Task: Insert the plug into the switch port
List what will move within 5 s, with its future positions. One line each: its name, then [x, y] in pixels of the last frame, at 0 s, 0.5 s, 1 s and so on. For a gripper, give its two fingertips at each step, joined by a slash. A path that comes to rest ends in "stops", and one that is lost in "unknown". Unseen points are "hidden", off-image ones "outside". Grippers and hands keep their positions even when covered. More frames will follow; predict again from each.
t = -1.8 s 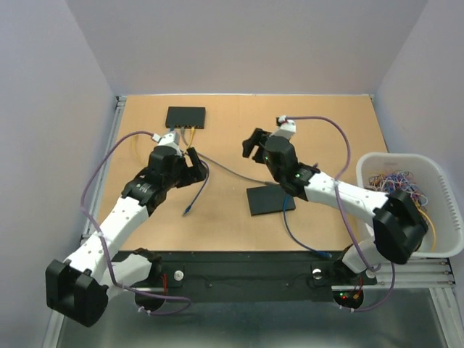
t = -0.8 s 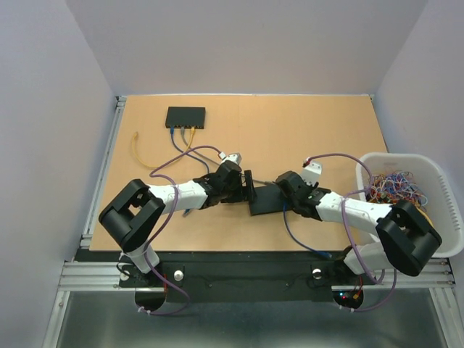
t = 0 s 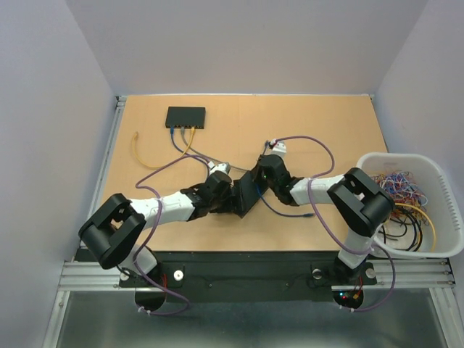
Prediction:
black network switch: [249, 193] [236, 196] [236, 202] stops
blue ethernet cable: [264, 201] [260, 204] [260, 206] [260, 206] [260, 206] [260, 206] [266, 209] [283, 224] [289, 232] [286, 234] [284, 235]
robot's left gripper: [227, 206]/[245, 205] [214, 209]/[232, 206] [210, 205]/[228, 202] [197, 181]/[218, 177] [178, 171]/[201, 168] [177, 172]/[200, 170] [177, 172]/[200, 170] [197, 170]/[213, 169] [223, 175]/[231, 177] [232, 176]/[239, 179] [237, 177]/[241, 179]
robot's right gripper: [248, 173]/[251, 173] [232, 177]/[241, 176] [238, 184]/[256, 183] [243, 174]/[260, 174] [236, 150]/[250, 151] [245, 152]/[250, 152] [247, 157]/[248, 157] [247, 179]/[248, 178] [245, 192]/[246, 191] [242, 195]/[242, 194] [240, 195]/[240, 194]

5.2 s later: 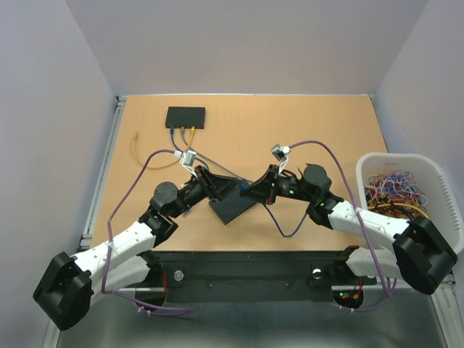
blue ethernet cable: [283, 235] [281, 236] [281, 237] [281, 242] [281, 246] [281, 246] [281, 247] [287, 256] [292, 265] [293, 271] [291, 271]
robot's left gripper: [237, 178]/[241, 180] [237, 181]/[238, 182] [235, 180]/[236, 181] [236, 186]/[237, 186] [238, 189]/[239, 189] [238, 189]/[239, 188] [237, 189]/[239, 189] [231, 190]/[241, 187] [214, 187]/[225, 183] [213, 191]/[224, 187] [213, 199]/[223, 195]
robot's right gripper: [239, 194]/[239, 193] [239, 195]/[239, 194] [238, 197]/[243, 189] [246, 191]/[252, 185] [237, 196]/[242, 190] [237, 195]/[241, 192] [238, 195]/[239, 194] [243, 195]/[245, 194] [252, 213]/[253, 212] [250, 225]/[251, 225] [243, 223]/[245, 222]

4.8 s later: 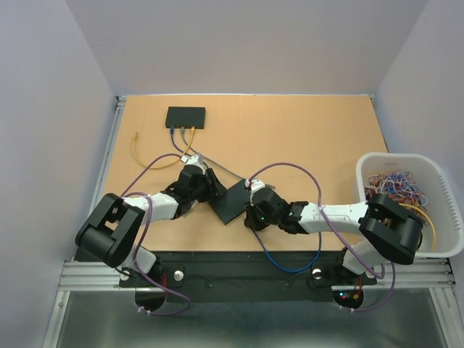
black network switch: [235, 202] [233, 204] [230, 202] [228, 201] [228, 201] stops
robot's left gripper: [215, 192]/[225, 189] [212, 202]/[222, 199] [211, 201]/[221, 197] [209, 199]/[219, 196] [209, 199]/[219, 196] [208, 199]/[221, 195] [209, 195]/[223, 193] [212, 193]/[222, 192] [215, 191]/[224, 190] [217, 188]/[226, 188] [212, 196]/[220, 195]
robot's right gripper: [246, 223]/[247, 222] [241, 223]/[243, 222] [239, 222]/[241, 221] [237, 221]/[238, 220] [237, 220]/[238, 218] [236, 219]/[237, 218] [235, 218]/[236, 216] [235, 217]/[236, 216] [236, 217]/[237, 215] [237, 213]/[238, 211] [238, 211]/[239, 210]

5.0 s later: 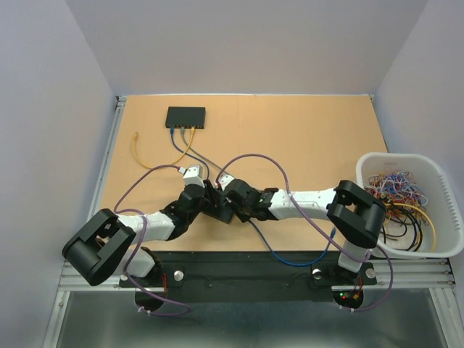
black network switch: [225, 200] [225, 200] [225, 201] [225, 201] [224, 202] [226, 205] [226, 208] [228, 211] stops
robot's left gripper: [212, 196]/[220, 195] [212, 197]/[221, 197] [212, 198]/[221, 197] [213, 198]/[221, 197] [213, 197]/[221, 195] [213, 200]/[221, 198] [211, 207]/[220, 205] [216, 209]/[224, 207] [212, 208]/[220, 206] stops
robot's right gripper: [238, 211]/[239, 210] [236, 215]/[237, 213] [236, 215]/[237, 214] [235, 215]/[236, 213] [235, 215]/[236, 214] [236, 218]/[238, 216] [236, 221]/[245, 209] [231, 213]/[241, 203] [241, 219]/[250, 212] [245, 226]/[252, 221] [246, 226]/[248, 224]

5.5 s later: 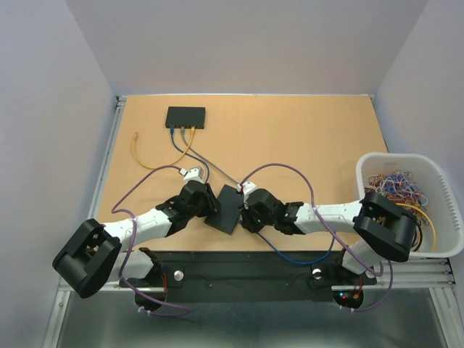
black network switch: [226, 210] [209, 199] [197, 191] stops
blue ethernet cable: [295, 262] [276, 250] [264, 230] [267, 222] [266, 218] stops
blue ethernet cable: [206, 165] [200, 168] [177, 181] stops
robot's left gripper: [212, 206]/[219, 204] [194, 199]/[204, 197] [182, 197]/[194, 192] [180, 184]/[197, 177] [166, 164]/[184, 155] [150, 167]/[170, 162] [122, 174]/[145, 167] [123, 173]/[145, 165] [128, 172]/[150, 163] stops
robot's right gripper: [242, 223]/[244, 221] [226, 209]/[228, 206] [214, 194]/[216, 192] [217, 198]/[227, 186] [227, 200]/[242, 184] [254, 209]/[270, 192] [292, 198]/[310, 191] [298, 195]/[316, 191] [287, 201]/[306, 196] stops

